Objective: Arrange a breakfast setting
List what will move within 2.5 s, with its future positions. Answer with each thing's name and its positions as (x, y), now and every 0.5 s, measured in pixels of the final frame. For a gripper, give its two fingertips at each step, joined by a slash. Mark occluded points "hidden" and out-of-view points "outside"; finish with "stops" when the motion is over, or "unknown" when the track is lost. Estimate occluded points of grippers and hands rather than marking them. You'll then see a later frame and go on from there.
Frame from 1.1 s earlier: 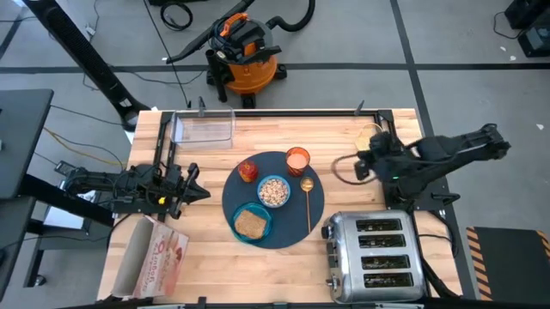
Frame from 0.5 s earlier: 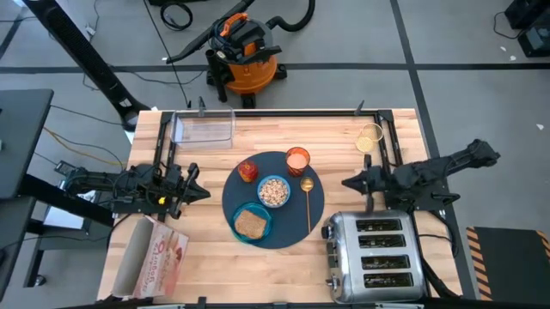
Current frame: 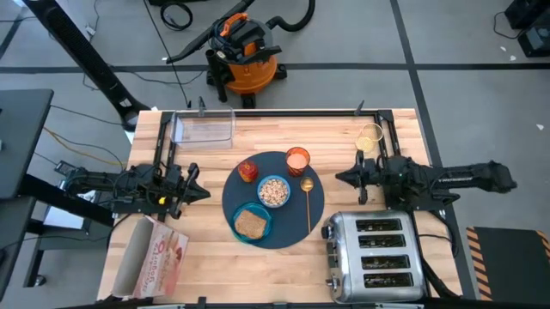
robot's right gripper: (334, 177)/(334, 177) (337, 160)/(337, 160) (342, 169)/(342, 168) stops

